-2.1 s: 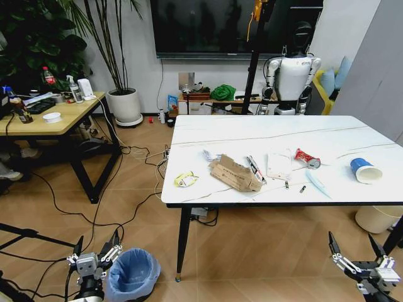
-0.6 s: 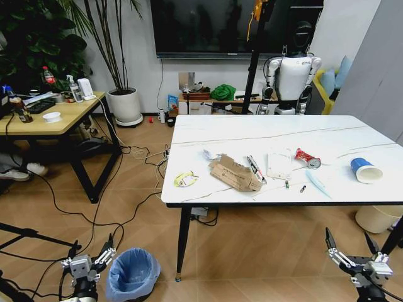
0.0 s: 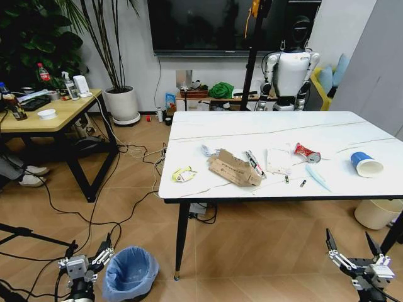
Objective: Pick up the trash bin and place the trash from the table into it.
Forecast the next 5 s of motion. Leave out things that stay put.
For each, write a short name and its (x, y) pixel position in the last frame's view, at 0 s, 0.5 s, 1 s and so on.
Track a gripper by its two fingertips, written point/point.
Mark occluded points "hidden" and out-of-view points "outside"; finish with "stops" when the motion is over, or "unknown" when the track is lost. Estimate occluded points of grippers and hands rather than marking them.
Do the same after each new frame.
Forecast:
trash bin with blue liner: (130, 275) (127, 274) (117, 278) (119, 277) (123, 274) (126, 272) (125, 272) (122, 274) (116, 275) (111, 277) (109, 278)
brown cardboard piece: (234, 169) (231, 164) (213, 159) (218, 158) (227, 158) (232, 158) (232, 157) (226, 156) (218, 154) (209, 152) (206, 150)
left gripper: (74, 240)/(109, 233) (74, 240)/(108, 232) (72, 238)/(106, 230) (73, 239)/(107, 231) (72, 240)/(106, 232) (71, 239)/(105, 232) (69, 242)/(104, 234) (66, 244)/(101, 235) (61, 245)/(97, 235) (57, 245)/(93, 235) (56, 246)/(92, 235)

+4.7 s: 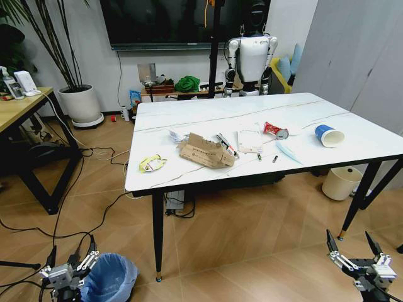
brown cardboard piece: (206, 151) (206, 150) (206, 148) (207, 145) (210, 142) (214, 140) (219, 141) stops
left gripper: (55, 245)/(92, 235) (56, 247)/(92, 236) (57, 248)/(93, 237) (61, 250)/(97, 238) (62, 250)/(97, 238) (63, 249)/(98, 238) (63, 253)/(97, 241) (59, 266)/(92, 254) (64, 282)/(94, 269) (73, 289)/(97, 277) (84, 289)/(95, 283)
right gripper: (327, 230)/(366, 231) (327, 231)/(365, 233) (327, 232)/(365, 234) (329, 232)/(368, 235) (329, 232)/(368, 234) (329, 231)/(368, 233) (326, 232)/(365, 234) (311, 240)/(348, 241) (301, 257)/(337, 259) (301, 265)/(338, 268) (303, 264)/(340, 267)

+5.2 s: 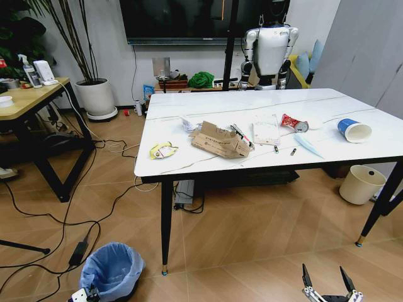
trash bin with blue liner: (113, 272) (117, 274) (117, 276) (117, 281) (127, 276) (141, 275) (152, 272) (163, 270) (174, 270) (185, 271) (188, 271)
left gripper: (89, 288)/(93, 285) (88, 288)/(91, 286) (88, 293)/(91, 291) (89, 292)/(93, 289) (100, 284)/(103, 280) (112, 279)/(116, 277) (120, 276)/(124, 273) (128, 272)/(132, 269) (138, 271)/(141, 269) (149, 273)/(152, 271) (154, 273)/(157, 270)
right gripper: (303, 264)/(340, 266) (305, 262)/(343, 264) (307, 261)/(345, 262) (307, 259)/(344, 260) (306, 257)/(344, 257) (306, 255)/(345, 254) (309, 254)/(347, 252) (311, 253)/(350, 250) (311, 253)/(349, 250) (309, 253)/(347, 250) (307, 254)/(346, 251)

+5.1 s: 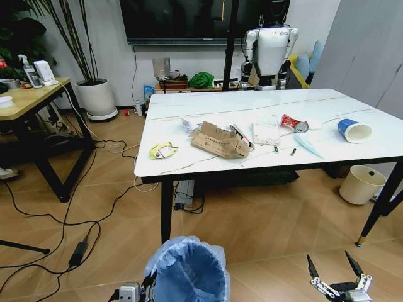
trash bin with blue liner: (188, 271) (190, 274) (187, 274) (189, 272) (185, 270) (182, 270) stops
brown cardboard piece: (220, 140) (220, 140) (220, 140) (220, 140) (220, 142) (219, 147) (218, 152) (218, 156) (217, 161) (217, 165) (216, 169)

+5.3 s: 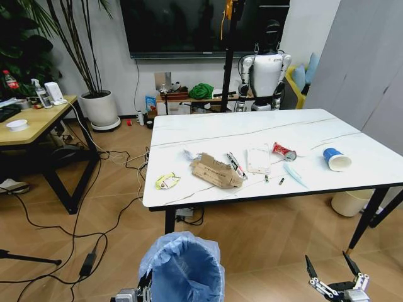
trash bin with blue liner: (182, 268) (182, 268) (182, 269) (182, 269) (182, 269) (187, 270) (188, 274) (181, 274) (178, 274) stops
brown cardboard piece: (216, 172) (215, 176) (215, 179) (215, 182) stops
left gripper: (150, 271)/(153, 269) (150, 271)/(154, 269) (150, 272)/(154, 270) (150, 272)/(154, 270) (150, 273)/(154, 271) (152, 275)/(155, 273) (153, 281)/(156, 280) (146, 285)/(150, 283) (144, 286)/(147, 284) (145, 283)/(148, 281) (144, 282)/(147, 280)
right gripper: (306, 255)/(343, 251) (306, 254)/(343, 250) (306, 254)/(343, 250) (306, 254)/(343, 251) (305, 255)/(343, 251) (302, 234)/(340, 227) (287, 211)/(320, 196) (274, 183)/(303, 174) (252, 172)/(277, 166) (224, 167)/(246, 161) (213, 170)/(233, 165)

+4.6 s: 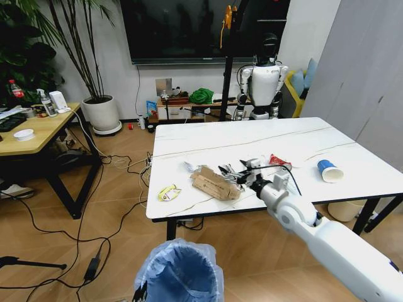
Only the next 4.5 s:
trash bin with blue liner: (180, 272) (179, 272) (177, 271) (176, 271) (176, 271) (174, 270) (175, 270) (191, 269) (201, 268) (201, 268)
brown cardboard piece: (215, 184) (215, 184) (215, 184) (215, 184) (215, 184) (212, 187) (215, 181) (226, 161) (219, 167) (189, 198)
left gripper: (145, 282)/(148, 281) (144, 282)/(147, 280) (143, 281)/(146, 279) (142, 281)/(145, 279) (142, 280)/(145, 278) (140, 279)/(143, 277) (141, 277)/(144, 276) (157, 274)/(160, 272) (164, 272)/(167, 270) (164, 272)/(167, 270)
right gripper: (219, 166)/(240, 160) (212, 171)/(231, 166) (205, 176)/(222, 172) (201, 180)/(219, 174) (203, 176)/(215, 170) (208, 176)/(212, 174) (211, 169)/(214, 168) (225, 147)/(228, 146) (221, 151)/(224, 150) (190, 179)/(193, 178)

